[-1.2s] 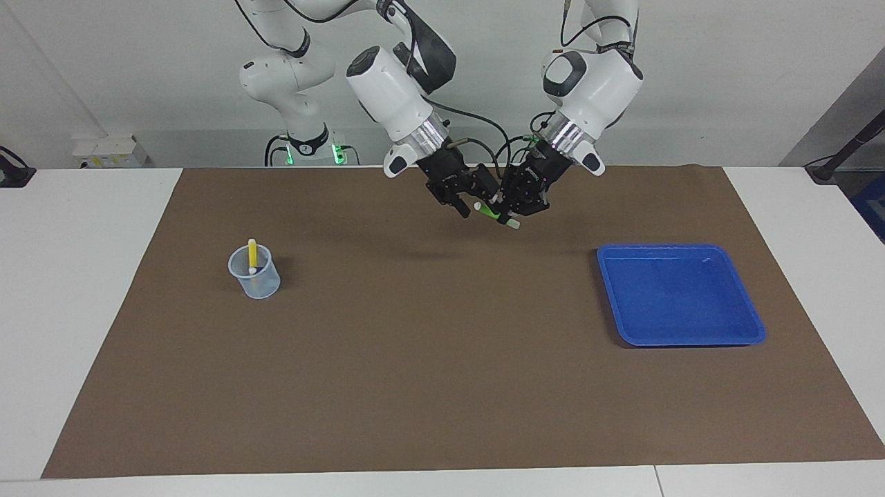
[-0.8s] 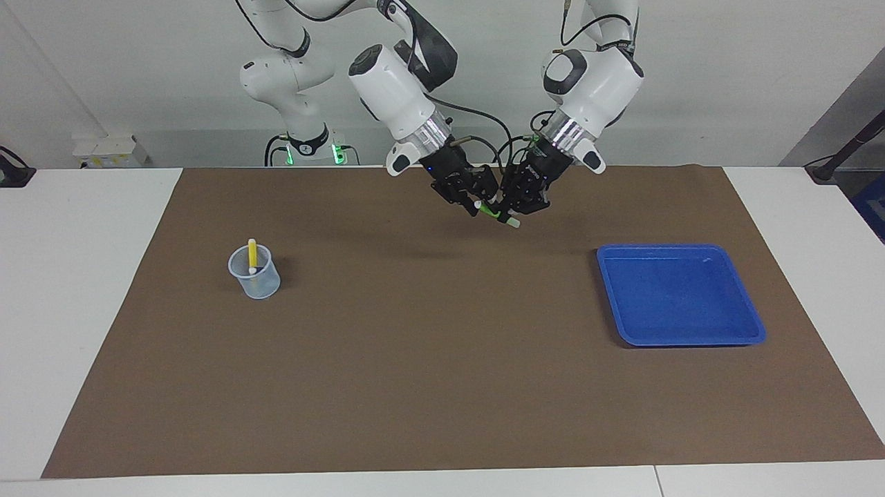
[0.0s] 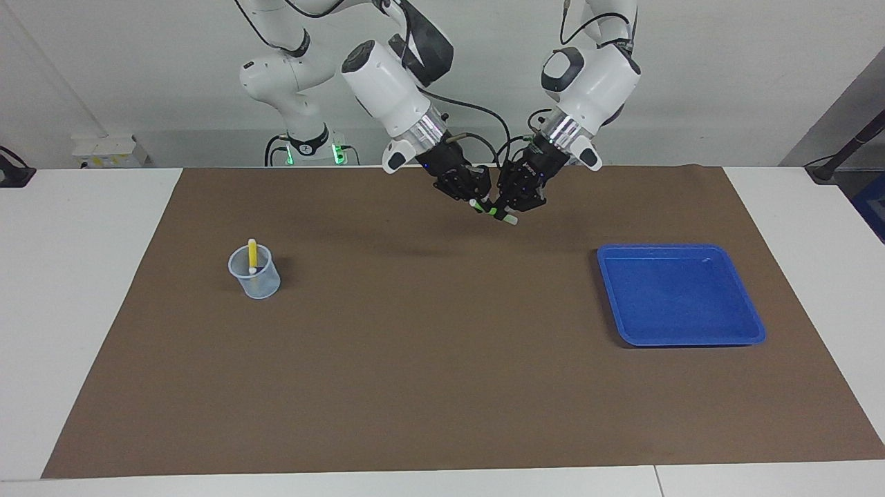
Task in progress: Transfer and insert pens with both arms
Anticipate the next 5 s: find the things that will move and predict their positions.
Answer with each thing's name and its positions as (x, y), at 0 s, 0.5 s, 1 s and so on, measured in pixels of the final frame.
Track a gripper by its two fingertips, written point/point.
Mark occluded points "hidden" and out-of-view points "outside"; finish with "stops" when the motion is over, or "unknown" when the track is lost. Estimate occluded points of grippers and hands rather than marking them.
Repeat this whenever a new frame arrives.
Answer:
green pen: (494, 213) (484, 215) (423, 221) (331, 229) (259, 244) (255, 265) (253, 277) stops
robot's left gripper: (497, 219)/(493, 215) (504, 220)/(493, 206) (515, 218)/(510, 207) (566, 208)/(570, 201) (609, 200)/(626, 195) (645, 193)/(678, 189) (667, 199)/(704, 194) (666, 206)/(706, 202) (666, 209)/(713, 207) (676, 200)/(724, 198) (677, 198)/(726, 196)
robot's right gripper: (484, 210)/(490, 209) (473, 214)/(479, 213) (416, 220)/(423, 219) (317, 232)/(325, 229) (252, 246)/(259, 242) (252, 253)/(259, 248) (233, 255)/(268, 235) (228, 214)/(273, 194) (236, 200)/(283, 184) (243, 209)/(289, 193) (242, 209)/(290, 195)

